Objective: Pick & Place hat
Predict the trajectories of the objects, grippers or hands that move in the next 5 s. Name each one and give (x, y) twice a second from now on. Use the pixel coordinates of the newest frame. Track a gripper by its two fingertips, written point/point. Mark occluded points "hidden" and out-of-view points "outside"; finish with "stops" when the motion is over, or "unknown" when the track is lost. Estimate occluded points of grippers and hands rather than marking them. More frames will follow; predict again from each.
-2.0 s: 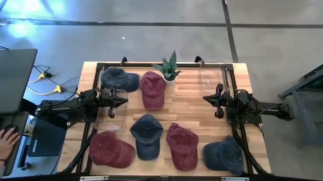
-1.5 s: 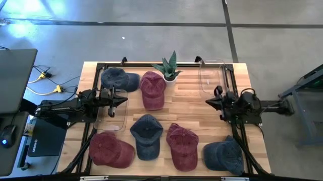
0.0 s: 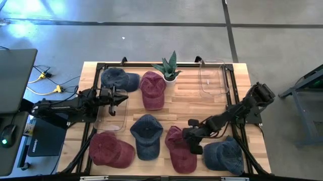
maroon baseball cap: (181, 148) (181, 140) (181, 132) (182, 129) (183, 130) (186, 131) (185, 131) (186, 130) stops
robot's left gripper: (129, 98)/(129, 98) (142, 106)/(142, 106) (165, 139)/(165, 139) (178, 144)/(176, 149) (171, 132)/(170, 137) (171, 135)/(171, 139) (173, 137)/(173, 142) (177, 126)/(178, 130) (185, 138)/(185, 142) (179, 135)/(179, 135) (185, 139)/(185, 139)
robot's right gripper: (187, 142)/(187, 139) (188, 119)/(188, 119) (188, 136)/(188, 136) (189, 136)/(189, 136) (195, 150)/(196, 144) (189, 143)/(189, 135) (191, 134)/(192, 132) (195, 134)/(195, 134) stops

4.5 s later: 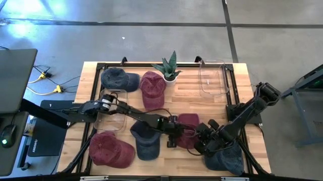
maroon baseball cap: (188, 131) (188, 130) (188, 129) (186, 130) (184, 130) (182, 130) (182, 130) (183, 129) (183, 129) (180, 134) (181, 140)
robot's left gripper: (179, 135)/(179, 135) (185, 139)/(185, 139) (181, 136)/(181, 136) (178, 135)/(178, 135) (171, 132)/(171, 132) (165, 129)/(165, 129) (166, 135)/(166, 135) (180, 145)/(178, 150) (184, 136)/(183, 145) (182, 150)/(181, 153) (176, 150)/(176, 150)
robot's right gripper: (198, 134)/(198, 134) (196, 132)/(196, 132) (199, 133)/(200, 130) (200, 153)/(198, 147) (195, 155)/(190, 150) (191, 146)/(186, 142) (194, 139)/(194, 139) (195, 140)/(195, 140) (194, 140)/(194, 139) (194, 139)/(194, 139) (193, 149)/(193, 148)

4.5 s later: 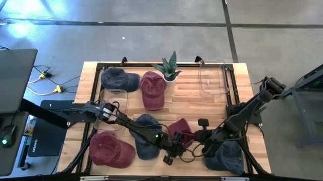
maroon baseball cap: (180, 134) (181, 140) (181, 146) (182, 151) (183, 153) (184, 153) (185, 154) (185, 157) stops
robot's left gripper: (182, 150)/(181, 153) (176, 150)/(176, 150) (176, 155)/(176, 155) (179, 155)/(179, 155) (182, 153)/(182, 154) (182, 156)/(182, 156) (179, 160)/(173, 164) (178, 165)/(171, 169) (189, 155)/(185, 161) (188, 156)/(185, 161) (191, 156)/(188, 162)
robot's right gripper: (194, 139)/(194, 139) (193, 149)/(193, 148) (201, 158)/(197, 152) (201, 153)/(197, 146) (198, 159)/(192, 151) (196, 158)/(195, 158) stops

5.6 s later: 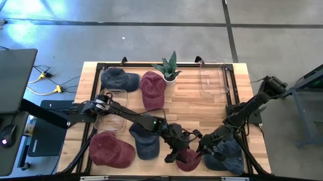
maroon baseball cap: (187, 158) (186, 157) (186, 157) (183, 153) (169, 133) (144, 107) (124, 99) (119, 100) (115, 101) stops
robot's left gripper: (191, 155)/(187, 164) (189, 163)/(185, 167) (190, 161)/(190, 162) (185, 161)/(185, 161) (179, 134)/(179, 134) (146, 99)/(146, 99) (131, 94)/(131, 94) (121, 86)/(121, 86) (119, 93)/(119, 93) (117, 90)/(117, 90) (117, 94)/(117, 94)
robot's right gripper: (195, 157)/(195, 157) (195, 157)/(195, 157) (195, 157)/(194, 156) (200, 151)/(197, 146) (199, 141)/(198, 137) stops

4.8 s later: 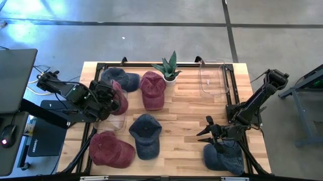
maroon baseball cap: (115, 99) (116, 103) (114, 97) (115, 100) (115, 102) (113, 104) stops
robot's left gripper: (117, 91)/(117, 91) (117, 92)/(117, 92) (118, 89)/(118, 89) (116, 92)/(116, 92) (117, 90)/(117, 90) (116, 91)/(116, 91) (115, 97)/(115, 97) (115, 100)/(115, 100) (112, 102)/(112, 102) (108, 99)/(113, 102) (110, 95)/(115, 98)

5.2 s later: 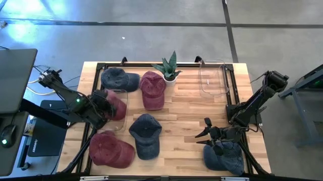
blue baseball cap: (146, 136) (146, 136) (146, 136) (146, 136) (146, 136) (146, 136) (146, 136) (146, 136) (146, 136) (146, 136) (154, 135)
robot's left gripper: (110, 102)/(114, 104) (107, 107)/(110, 109) (104, 105)/(110, 109) (107, 90)/(114, 94) (115, 90)/(122, 97) (123, 80)/(132, 86) (139, 76)/(146, 82) (159, 95)/(160, 104) (158, 102)/(160, 112) (144, 97)/(149, 106) (146, 98)/(150, 107)
robot's right gripper: (197, 143)/(196, 138) (197, 143)/(196, 138) (197, 143)/(196, 138) (197, 143)/(196, 138) (197, 143)/(196, 138) (196, 142)/(195, 137) (196, 142)/(194, 137) (194, 140)/(193, 135) (173, 135)/(173, 129) (155, 129)/(155, 122) (163, 125)/(163, 124)

